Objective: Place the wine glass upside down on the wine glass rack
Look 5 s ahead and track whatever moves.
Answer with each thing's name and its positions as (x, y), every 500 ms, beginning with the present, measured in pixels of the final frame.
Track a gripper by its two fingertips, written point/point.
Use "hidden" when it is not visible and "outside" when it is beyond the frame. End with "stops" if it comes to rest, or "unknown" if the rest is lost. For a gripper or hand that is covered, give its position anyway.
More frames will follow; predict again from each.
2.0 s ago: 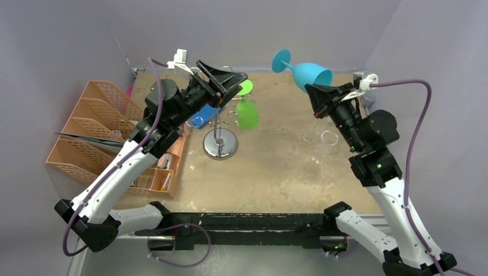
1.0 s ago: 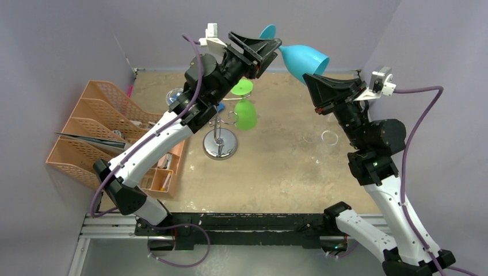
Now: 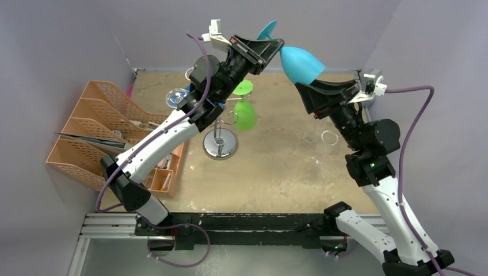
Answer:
blue wine glass: (297, 59) (283, 84) (260, 122) (248, 147) (247, 144) (249, 142) (249, 141) (260, 127) (273, 99) (255, 69) (232, 66)
robot's left gripper: (281, 41)/(281, 41) (277, 53)/(278, 53) (262, 104)/(263, 105) (252, 137)/(252, 138) (254, 138)/(254, 139) (254, 138)/(254, 139) (249, 132)/(252, 148) (225, 126)/(235, 147) (204, 115)/(219, 130) (176, 113)/(196, 122) (170, 114)/(190, 127)
robot's right gripper: (298, 81)/(303, 78) (309, 112)/(325, 101) (292, 118)/(305, 106) (273, 110)/(275, 110) (263, 115)/(266, 122) (256, 127)/(257, 129) (254, 126)/(254, 126) (267, 115)/(267, 115) (272, 86)/(272, 86) (249, 58)/(249, 58) (225, 57)/(225, 57)

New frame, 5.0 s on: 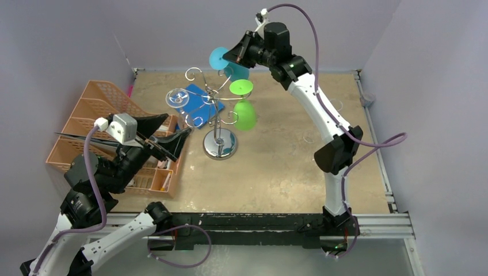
blue wine glass: (230, 66) (222, 71) (220, 79) (227, 82) (233, 80) (232, 77) (229, 78) (226, 83) stops
robot's left gripper: (170, 114)/(190, 127) (171, 116)/(191, 129) (173, 116)/(193, 129) (174, 116)/(193, 129) (173, 116)/(193, 129) (174, 116)/(193, 129) (173, 116)/(193, 129) (176, 116)/(195, 128) (177, 116)/(196, 128) (176, 118)/(197, 130) (184, 116)/(207, 130)
robot's right gripper: (224, 56)/(224, 56) (218, 63)/(218, 63) (218, 69)/(218, 69) (222, 73)/(222, 73) (227, 66)/(227, 66) (228, 61)/(228, 61) (225, 65)/(226, 65) (223, 62)/(229, 65) (225, 59)/(234, 63) (255, 78)/(267, 80) (301, 126)/(319, 126)

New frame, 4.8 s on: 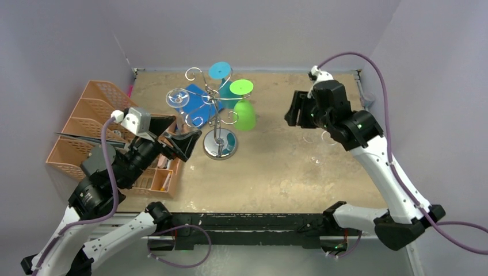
clear wine glass: (324, 147) (324, 147) (324, 147) (324, 147) (323, 147) (312, 147) (293, 143) (309, 115) (313, 97) (313, 83) (308, 82)
robot's left gripper: (178, 117)/(201, 130) (193, 115)/(215, 128) (192, 113)/(214, 128) (194, 114)/(215, 129) (194, 115)/(215, 129) (193, 115)/(214, 128) (206, 109)/(222, 114) (246, 101)/(256, 94) (274, 90)/(278, 79) (287, 83)/(289, 74) (295, 76)/(297, 69)
robot's right gripper: (287, 116)/(301, 116) (315, 135)/(329, 136) (314, 140)/(325, 139) (310, 137)/(320, 136) (310, 138)/(313, 138) (307, 140)/(308, 140) (295, 135)/(296, 135) (313, 119)/(313, 119) (324, 104)/(324, 104) (321, 94)/(322, 94) (317, 94)/(318, 94)

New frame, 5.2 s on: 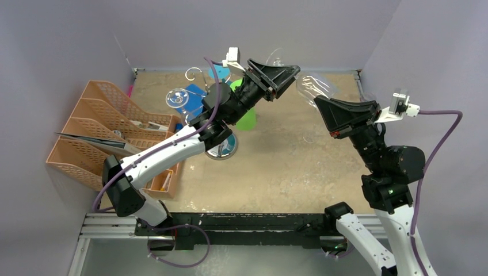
clear wine glass: (307, 82) (304, 82) (303, 82) (285, 110) (259, 138) (231, 146) (228, 147) (237, 148) (241, 145) (244, 139) (250, 137)
robot's left gripper: (297, 73)/(298, 67) (299, 71)/(300, 69) (297, 70)/(297, 69) (282, 89)/(283, 90) (265, 127)/(266, 129) (231, 135)/(233, 136) (232, 139)/(234, 140) (242, 140)/(243, 142) (247, 136)/(248, 137) (241, 131)/(248, 138) (229, 127)/(238, 134)
robot's right gripper: (317, 94)/(317, 94) (314, 95)/(315, 95) (312, 95)/(314, 93) (309, 128)/(319, 120) (308, 131)/(320, 126) (297, 124)/(309, 122) (264, 141)/(274, 131) (245, 153)/(252, 137) (235, 166)/(241, 148) (237, 161)/(243, 146) (238, 155)/(245, 140)

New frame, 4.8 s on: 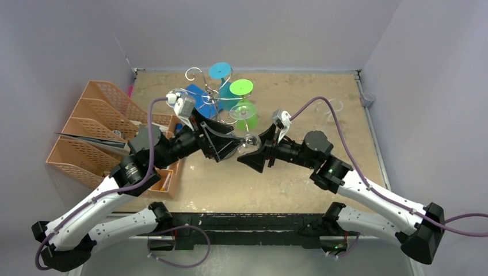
clear wine glass: (248, 136) (252, 138) (255, 141) (254, 143) (253, 145) (252, 149) (247, 142) (240, 133) (233, 131) (229, 133) (228, 136)
robot's left gripper: (234, 128)/(244, 139) (232, 124)/(234, 120) (250, 121)/(250, 118) (249, 122)/(249, 122) (253, 126)/(253, 125) (253, 126)/(253, 126) (228, 121)/(233, 117) (204, 114)/(214, 117) (198, 114)/(210, 118) (193, 117)/(206, 120) (187, 118)/(201, 118)
robot's right gripper: (238, 157)/(245, 143) (243, 156)/(249, 139) (248, 164)/(254, 146) (247, 161)/(255, 140) (248, 151)/(253, 138) (245, 144)/(245, 144) (244, 136)/(244, 136) (236, 124)/(236, 123) (231, 123)/(231, 123) (224, 128)/(224, 127) (222, 131)/(222, 131)

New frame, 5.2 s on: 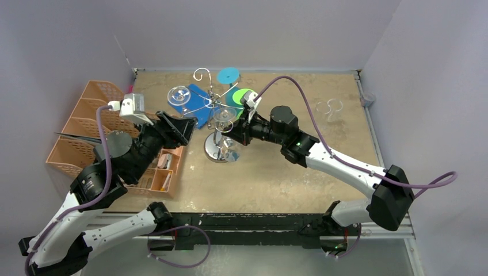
blue wine glass: (232, 89) (236, 91) (239, 92) (239, 93) (240, 94) (241, 95) stops
green wine glass: (247, 114) (250, 117) (251, 119) (251, 120) (252, 122) (254, 123) stops
robot's left gripper: (182, 119)/(196, 118) (179, 126)/(190, 123) (178, 126)/(192, 121) (180, 125)/(194, 120) (182, 124)/(196, 118) (182, 124)/(196, 118) (184, 123)/(193, 120) (189, 119)/(194, 116) (186, 118)/(190, 115) (184, 119)/(187, 116) (183, 120)/(186, 117)

